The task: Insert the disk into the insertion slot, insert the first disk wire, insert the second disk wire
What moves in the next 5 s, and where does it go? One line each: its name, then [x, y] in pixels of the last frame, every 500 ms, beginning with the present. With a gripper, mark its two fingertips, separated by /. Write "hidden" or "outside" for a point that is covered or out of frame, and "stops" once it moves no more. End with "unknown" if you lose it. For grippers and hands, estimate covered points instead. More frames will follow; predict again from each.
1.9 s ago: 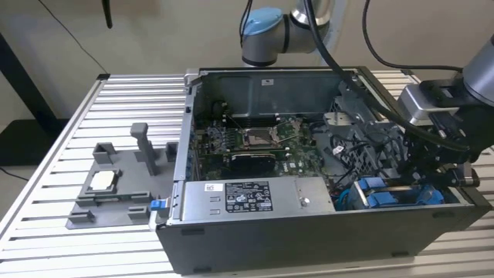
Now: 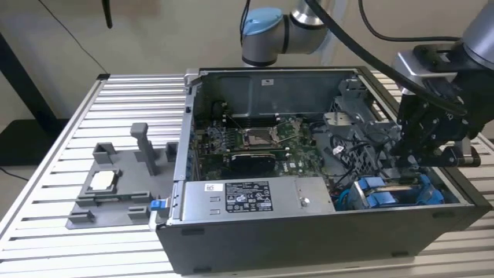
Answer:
gripper: [397, 155]/[402, 166] [389, 150]/[394, 160] [376, 144]/[380, 154] [369, 141]/[373, 151] [368, 140]/[372, 149] [365, 139]/[369, 148] [366, 140]/[370, 150] [368, 140]/[373, 149] [369, 141]/[373, 149] [369, 144]/[370, 145] [368, 145]/[369, 146]

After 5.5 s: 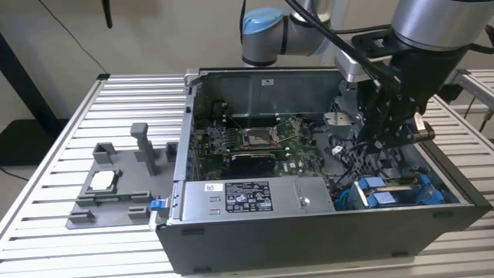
black disk cable: [346, 157] [346, 157] [346, 157] [346, 157] [346, 157] [346, 157] [346, 157] [348, 158] [351, 159] [353, 161] [357, 162]
gripper: [365, 141]/[371, 150] [367, 140]/[374, 151] [367, 141]/[375, 152] [364, 141]/[372, 151] [364, 140]/[373, 150] [365, 141]/[371, 149] [366, 143]/[370, 149] [370, 147]/[372, 150] [373, 151]/[375, 154] [377, 156]/[379, 159] [382, 160]/[385, 163]

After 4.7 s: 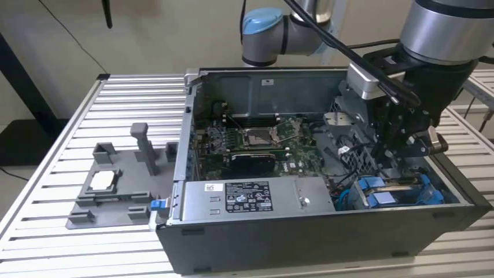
black disk cable: [354, 161] [358, 163] [359, 165] [361, 166] [362, 167] stops
gripper: [379, 158]/[382, 161] [383, 162]/[385, 165] [385, 166]/[387, 169] [388, 170]/[390, 173] [391, 172]/[393, 176] stops

